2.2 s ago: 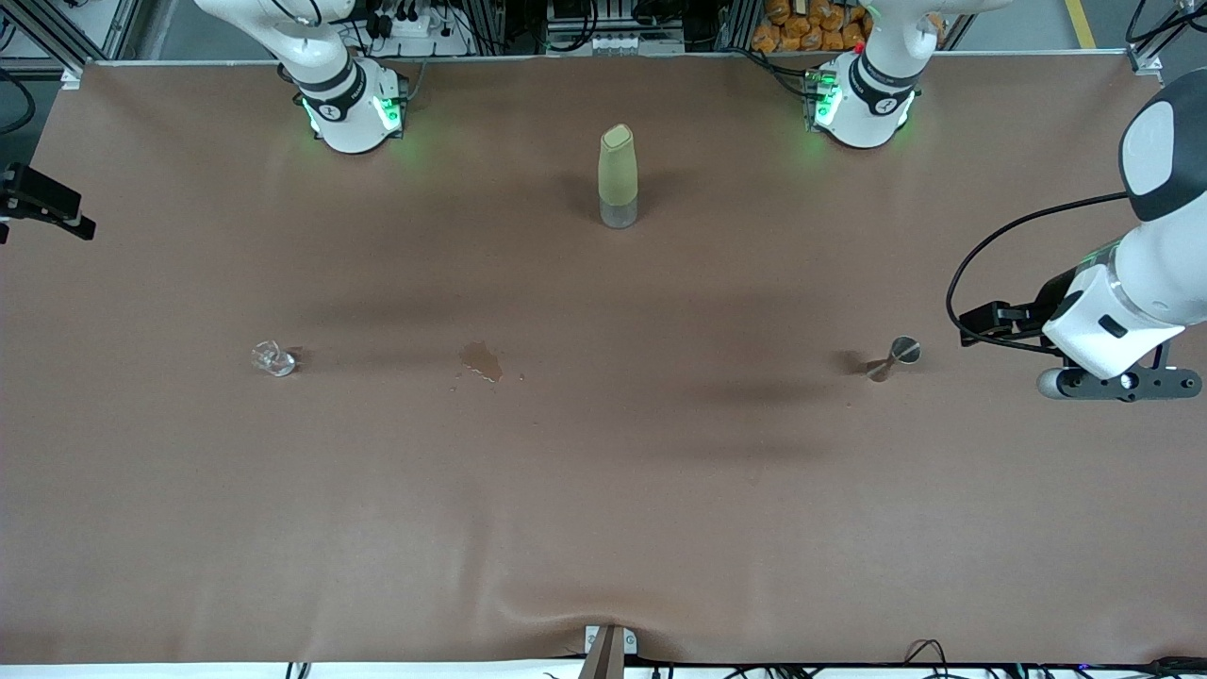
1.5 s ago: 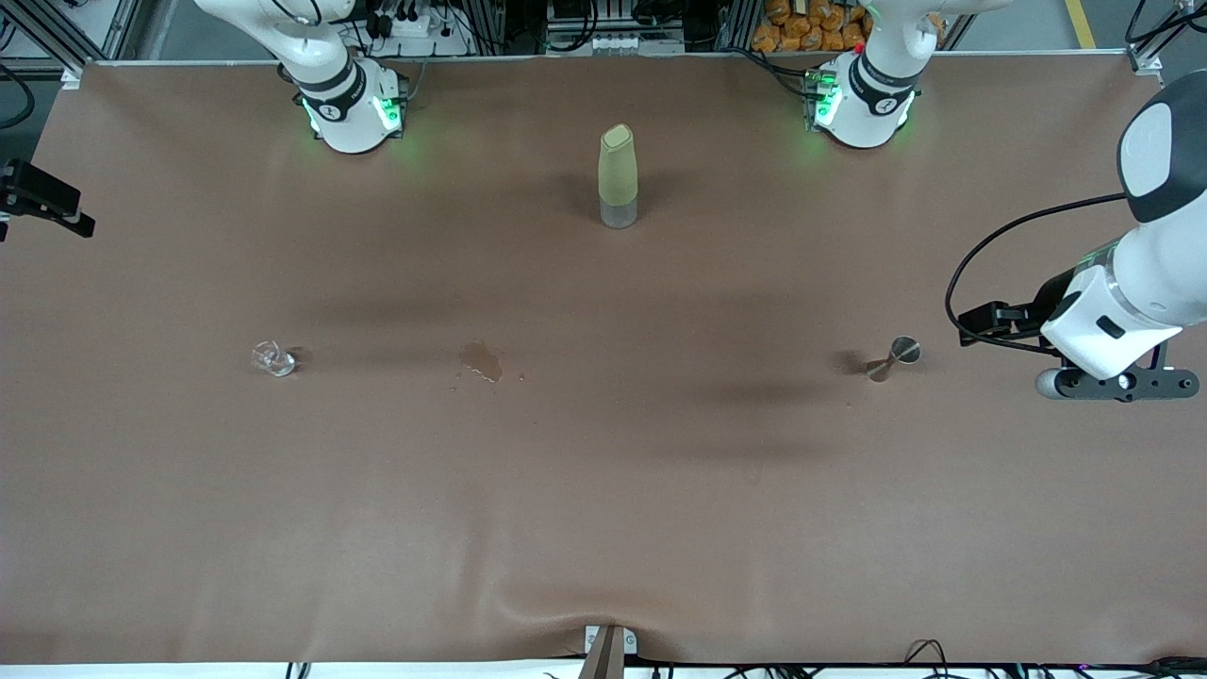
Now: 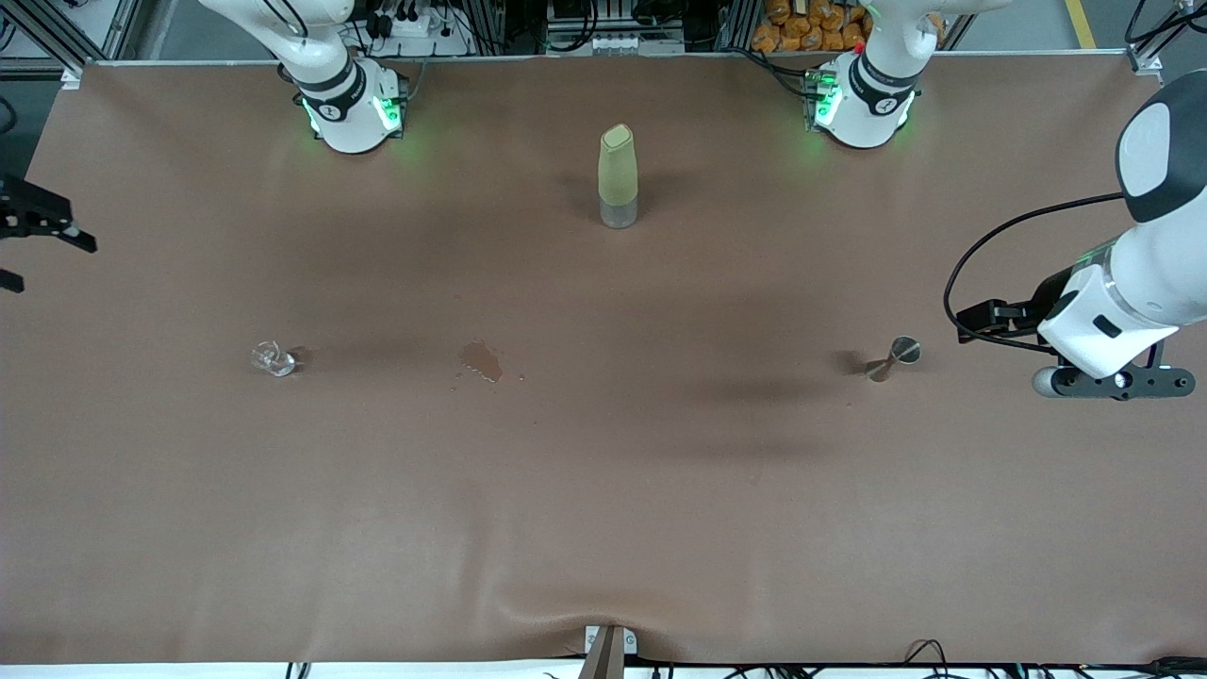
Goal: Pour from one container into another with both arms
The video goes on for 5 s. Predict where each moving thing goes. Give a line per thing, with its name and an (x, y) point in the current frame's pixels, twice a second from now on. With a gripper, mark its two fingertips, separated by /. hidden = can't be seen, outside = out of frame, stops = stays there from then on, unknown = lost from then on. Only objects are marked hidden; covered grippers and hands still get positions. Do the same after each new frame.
robot's left gripper: (963, 337)/(1035, 337) (956, 335)/(1028, 336) (953, 335)/(1025, 336) (955, 332)/(1028, 340) (979, 323)/(1037, 357) (993, 328)/(1023, 375) (975, 321)/(987, 374) (963, 314)/(968, 368) (937, 325)/(942, 377) (916, 330)/(922, 380) (904, 330)/(908, 377)
robot's right gripper: (25, 285)/(93, 248) (17, 299)/(65, 249) (33, 319)/(71, 264) (109, 338)/(127, 283) (166, 364)/(180, 312) (203, 376)/(217, 327) (227, 383)/(242, 335) (243, 387)/(258, 340) (255, 390)/(270, 343) (263, 389)/(277, 342) (268, 390)/(282, 343)

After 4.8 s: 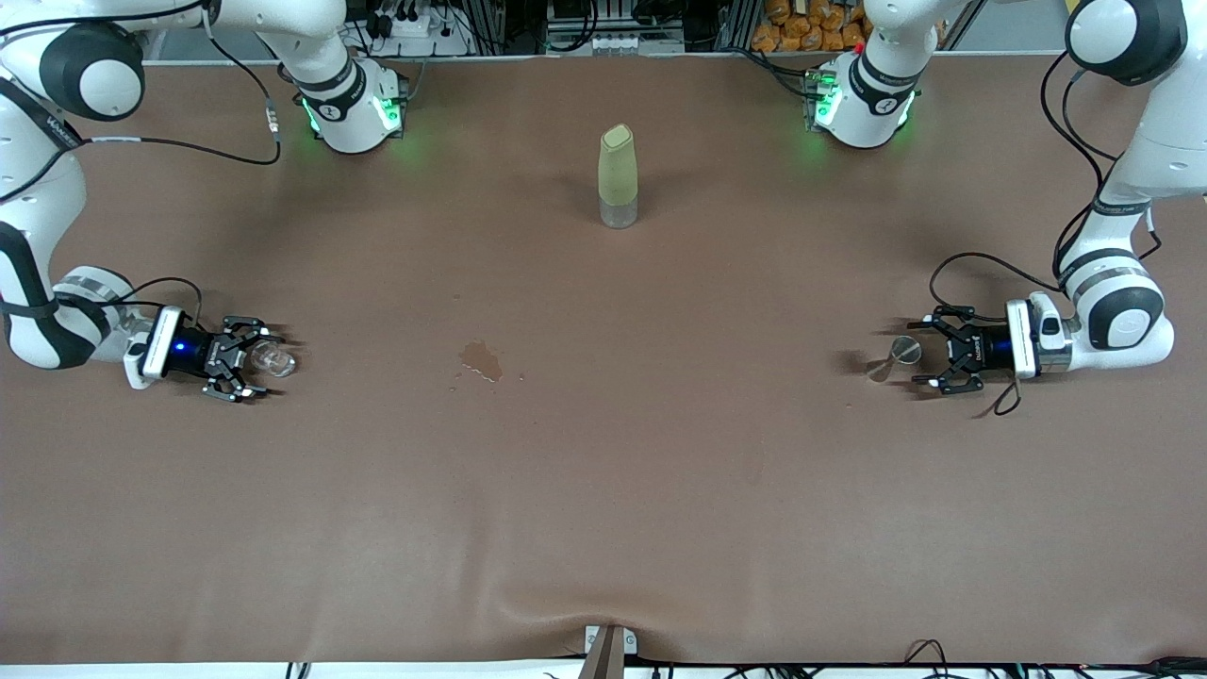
small clear glass: (275, 358) (275, 359) (275, 363) (277, 365) (271, 375) (262, 387) (255, 393) (246, 392) (263, 383) (301, 368) (349, 349)
metal jigger: (894, 358) (894, 358) (894, 358) (894, 358) (888, 358) (875, 359) (789, 372) (659, 360) (567, 318) (512, 300) (499, 320)
robot's left gripper: (908, 329)/(913, 378) (896, 334)/(900, 373) (890, 335)/(894, 374) (884, 338)/(887, 372) (880, 352)/(881, 363) (868, 357)/(869, 368) (792, 379)/(793, 391) (646, 361)/(646, 373) (559, 315)/(559, 326) (505, 296)/(504, 307) (497, 321)/(497, 332)
robot's right gripper: (268, 390)/(281, 343) (270, 388)/(283, 345) (275, 383)/(285, 351) (278, 378)/(285, 353) (270, 388)/(277, 362) (266, 402)/(272, 374) (261, 409)/(266, 380) (254, 407)/(259, 376) (269, 402)/(273, 369) (315, 385)/(320, 352) (362, 366)/(367, 333)

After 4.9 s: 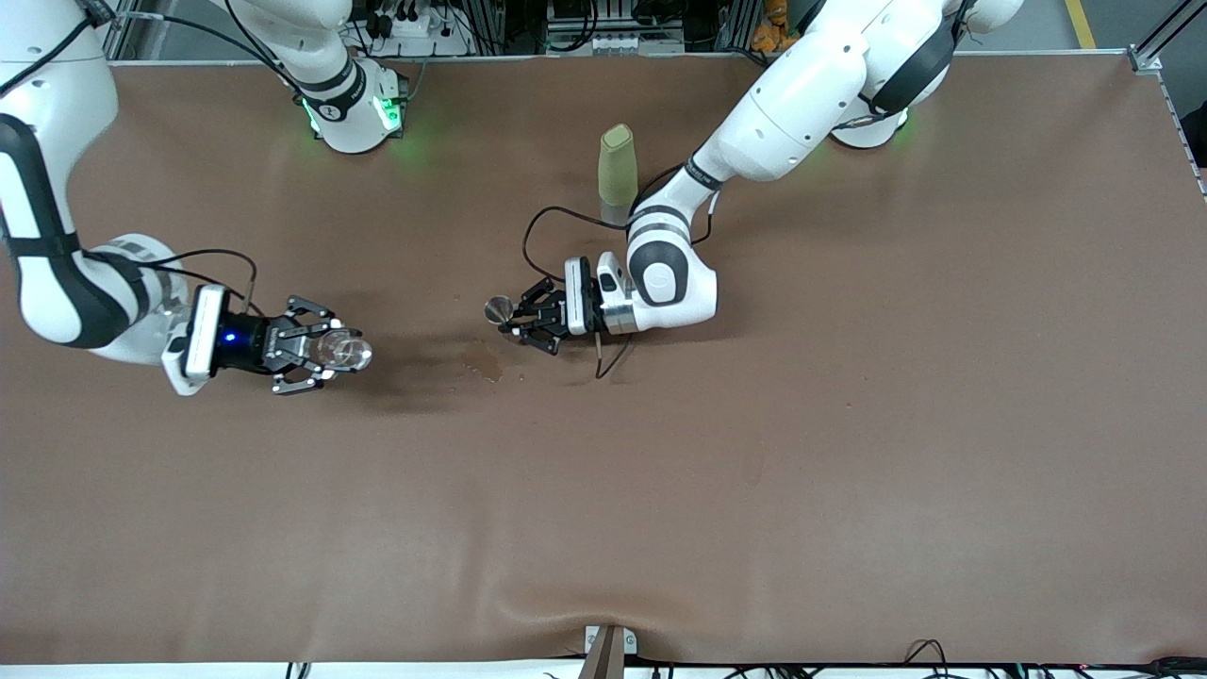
small clear glass: (343, 351) (390, 340) (435, 326) (448, 313) (461, 300) (474, 289) (481, 286) stops
robot's left gripper: (498, 318)/(498, 329) (491, 331)/(491, 342) (487, 331)/(488, 342) (488, 333)/(489, 344) stops
robot's right gripper: (356, 369)/(361, 336) (404, 360)/(410, 327) (450, 340)/(456, 308) (466, 315)/(471, 284) (483, 306)/(488, 276) (488, 305)/(492, 274) (496, 300)/(498, 270) stops

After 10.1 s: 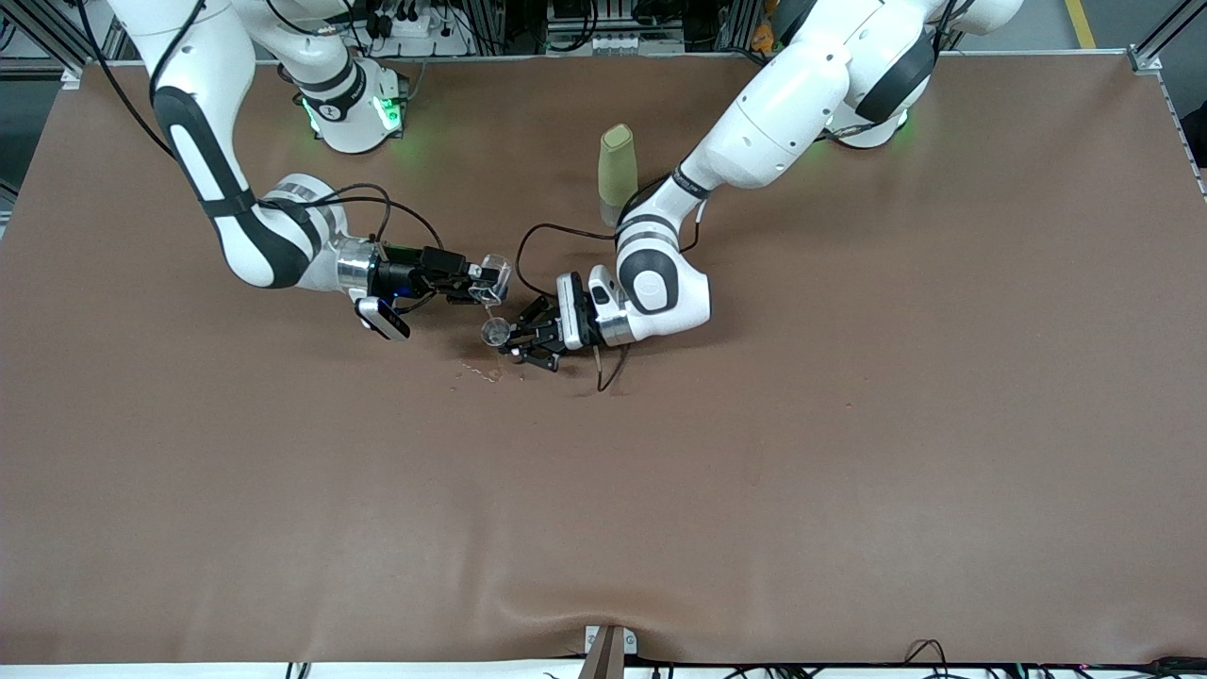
small clear glass: (490, 281) (490, 279) (490, 279) (486, 284) (481, 288) (420, 302) (340, 320) (292, 331) (265, 326) (256, 334) (252, 345)
metal jigger: (498, 339) (498, 339) (498, 339) (510, 347) (524, 354) (560, 360) (626, 364) (720, 368) (822, 374) (876, 370) (915, 363)
robot's left gripper: (497, 340)/(498, 350) (497, 340)/(498, 350) (497, 340)/(498, 350) (498, 341)/(499, 352) (521, 355)/(523, 366) (552, 359)/(553, 370) (618, 365)/(619, 377) (716, 367)/(716, 379) (813, 371)/(814, 383) (881, 372)/(883, 384) (904, 361)/(907, 373)
robot's right gripper: (509, 291)/(502, 277) (509, 291)/(501, 279) (509, 289)/(500, 281) (498, 297)/(488, 292) (499, 297)/(489, 291) (441, 312)/(435, 297) (364, 334)/(360, 309) (286, 351)/(288, 320) (263, 337)/(266, 309) (275, 360)/(278, 333) (257, 361)/(263, 335)

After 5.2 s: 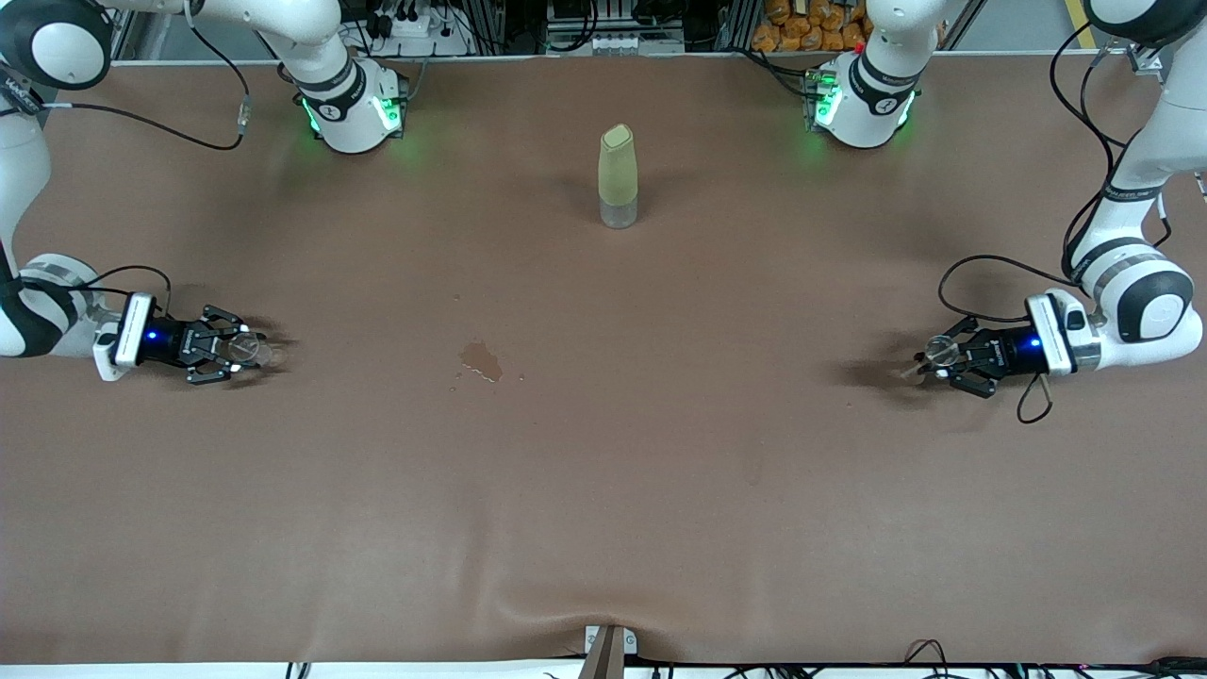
robot's left gripper: (916, 360)/(919, 371) (915, 356)/(918, 367) (907, 355)/(910, 366) (907, 355)/(909, 366) (907, 349)/(912, 371) (906, 345)/(913, 375) (923, 337)/(935, 387) (992, 341)/(1001, 395) (1029, 351)/(1045, 408) (989, 385)/(1030, 426) (970, 430)/(1032, 441)
robot's right gripper: (258, 364)/(263, 338) (268, 364)/(274, 339) (265, 367)/(271, 337) (253, 372)/(261, 335) (227, 374)/(234, 324) (191, 372)/(191, 318) (137, 377)/(131, 317) (110, 364)/(106, 304) (102, 339)/(114, 287) (101, 313)/(143, 288) (87, 286)/(145, 277)

